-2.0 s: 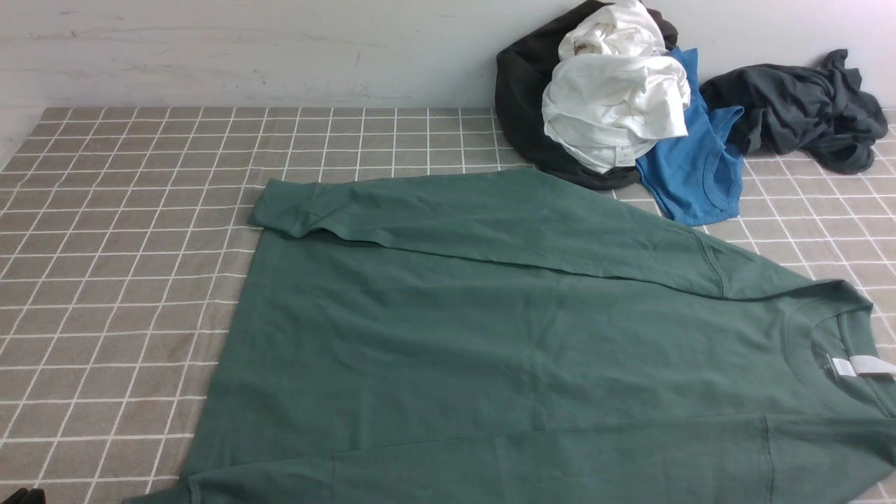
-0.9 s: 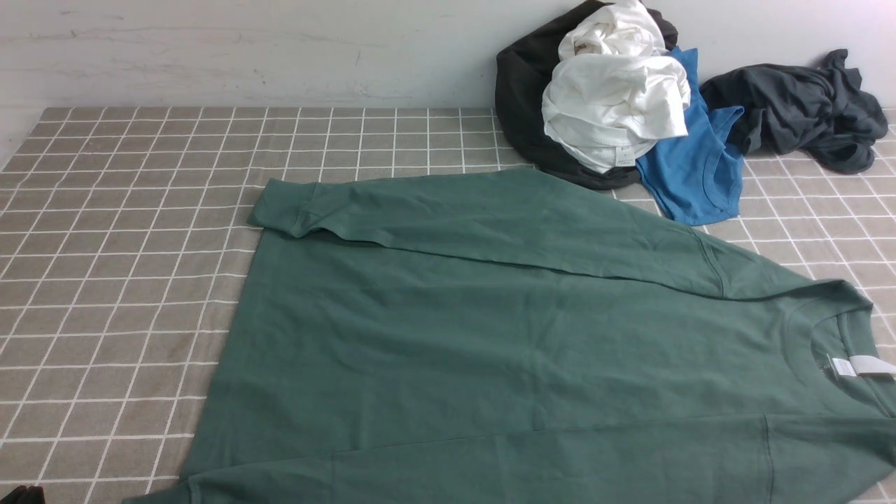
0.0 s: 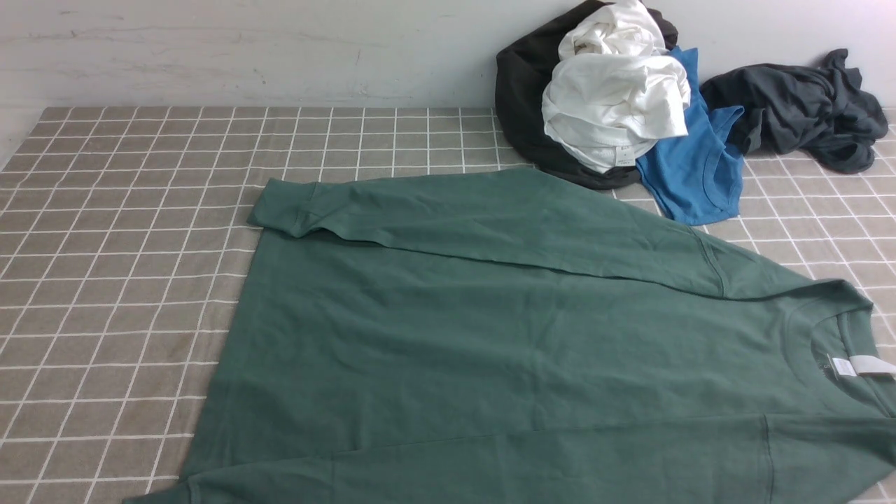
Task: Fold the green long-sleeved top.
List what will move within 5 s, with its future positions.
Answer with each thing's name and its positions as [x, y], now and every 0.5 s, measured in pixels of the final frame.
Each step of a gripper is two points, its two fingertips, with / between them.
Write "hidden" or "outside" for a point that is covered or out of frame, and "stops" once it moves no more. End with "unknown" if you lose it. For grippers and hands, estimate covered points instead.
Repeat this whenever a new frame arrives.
robot's left gripper: outside [60, 359]/[61, 359] [113, 482]/[167, 481] [148, 483]/[149, 483] [130, 445]/[135, 446] outside [186, 272]/[189, 272] [228, 330]/[231, 330] [211, 303]/[214, 304] [226, 300]/[229, 301] [238, 239]/[241, 240]
robot's right gripper: outside outside [760, 383]/[760, 383] [750, 384]/[750, 383] [750, 384]/[750, 383] [743, 385]/[743, 385] [747, 384]/[747, 384] [747, 393]/[748, 392] [737, 451]/[777, 449] [761, 426]/[764, 426] [846, 372]/[847, 372]

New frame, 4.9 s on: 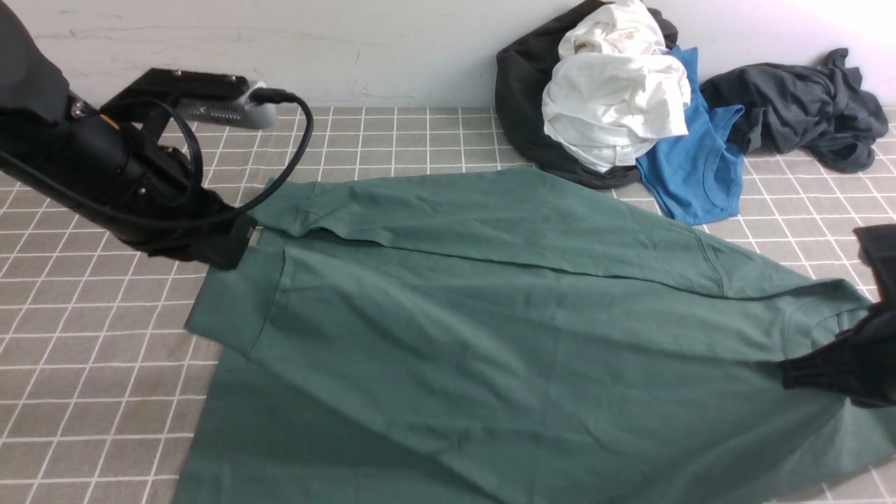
robot's left gripper: [233, 254]/[236, 255] [253, 228]/[271, 233] [248, 205]/[285, 200] [260, 198]/[262, 198] [193, 304]/[195, 304] [173, 351]/[216, 364] outside outside outside outside outside
robot's right gripper: [841, 377]/[842, 377] [828, 384]/[846, 382] [768, 403]/[797, 399] [776, 413]/[804, 406] [775, 388]/[802, 380] [758, 406]/[783, 395] [682, 484]/[699, 462] [685, 472]/[701, 449] [746, 468]/[756, 431] outside/[797, 487] [808, 493]/[808, 492]

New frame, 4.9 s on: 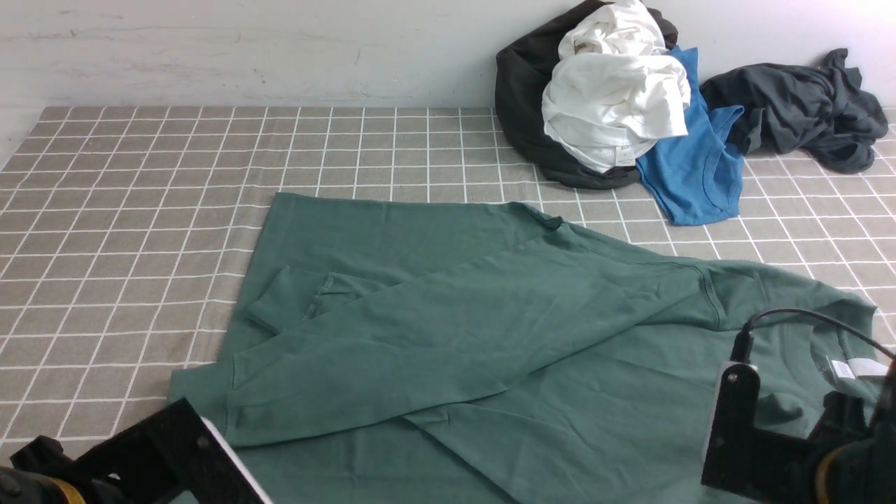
green long-sleeved top: [512, 370] [497, 329] [492, 326] [487, 322] [490, 308] [492, 292] [488, 272] [493, 274] [507, 276] stops
robot's left gripper: outside [196, 249]/[199, 251] [235, 239]/[237, 240] [260, 354]/[291, 378] [279, 342]/[280, 343] [242, 142]/[244, 143] [255, 159]/[256, 159] [240, 154]/[268, 158] [237, 195]/[262, 200] [273, 274]/[294, 280] [264, 320]/[286, 327]
robot's right gripper: [797, 501]/[798, 497] [810, 341]/[811, 341] [763, 270]/[763, 269] [733, 295]/[734, 295] [733, 297]/[734, 296] [717, 270]/[718, 269] [692, 231]/[693, 230] [682, 181]/[704, 171] [542, 262]/[542, 262] [592, 176]/[593, 175] [784, 267]/[785, 266]

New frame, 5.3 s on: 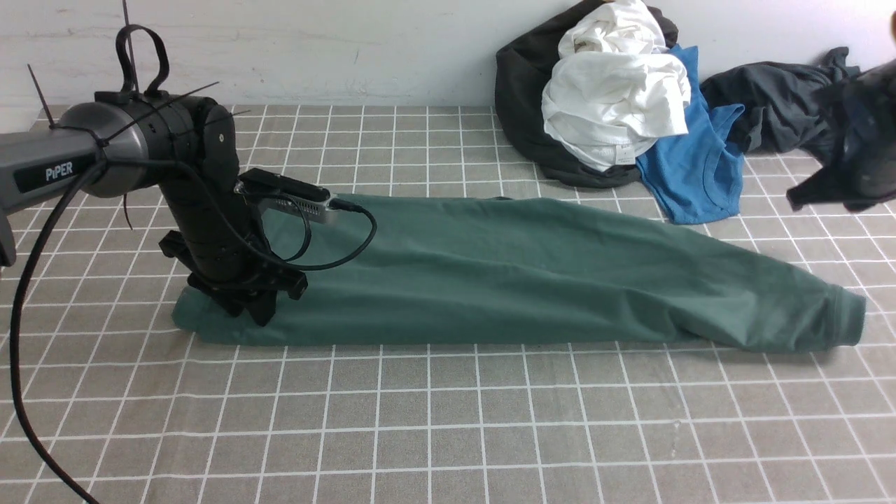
green long-sleeved top: [498, 277] [498, 277] [494, 276] [501, 273] [560, 259] [473, 269] [468, 273] stops
robot's left gripper: [244, 311]/[266, 319] [185, 251]/[208, 258] [118, 107]/[149, 116] [28, 178]/[66, 190] outside/[40, 436] [29, 419]/[68, 418] [35, 420]/[73, 418] [105, 357]/[139, 366] [67, 422]/[68, 423] [7, 397]/[7, 397] [7, 397]/[7, 397]
robot's right gripper: [853, 207]/[855, 207] [807, 327]/[809, 327] [852, 281]/[880, 285] [793, 310]/[812, 313] [835, 116]/[839, 117] [381, 201]/[385, 202] [361, 175]/[391, 172] [332, 300]/[332, 300] [438, 96]/[438, 96] [684, 258]/[685, 257] outside

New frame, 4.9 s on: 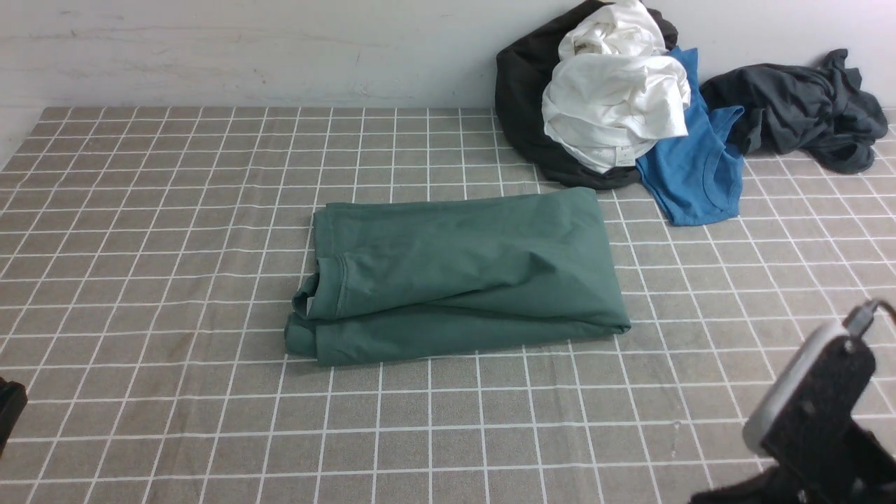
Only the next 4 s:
robot's left gripper: [7, 397]/[7, 397] [7, 397]/[7, 397] [7, 397]/[7, 397] [7, 397]/[7, 397] [9, 412]/[9, 412] outside outside stops
robot's right gripper: [697, 499]/[698, 498] outside outside outside stops

